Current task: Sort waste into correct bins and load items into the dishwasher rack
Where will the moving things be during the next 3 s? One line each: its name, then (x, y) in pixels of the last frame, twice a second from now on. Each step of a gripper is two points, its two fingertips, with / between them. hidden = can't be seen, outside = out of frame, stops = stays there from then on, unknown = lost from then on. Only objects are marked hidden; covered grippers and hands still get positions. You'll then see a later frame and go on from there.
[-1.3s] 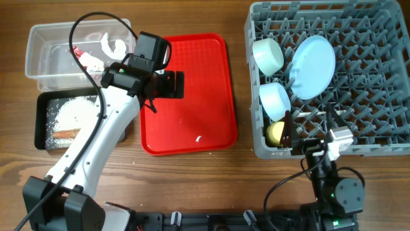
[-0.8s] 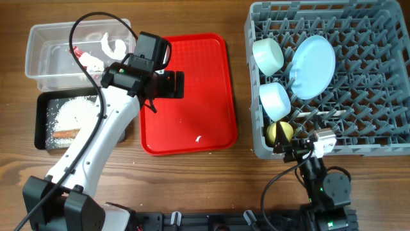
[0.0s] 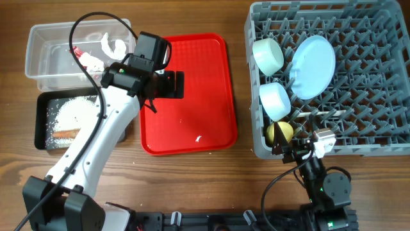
robot's left gripper: (146, 83)/(179, 85) (130, 61)/(166, 60) (110, 105)/(142, 102) (107, 121)/(139, 120) (110, 122)/(142, 123) stops

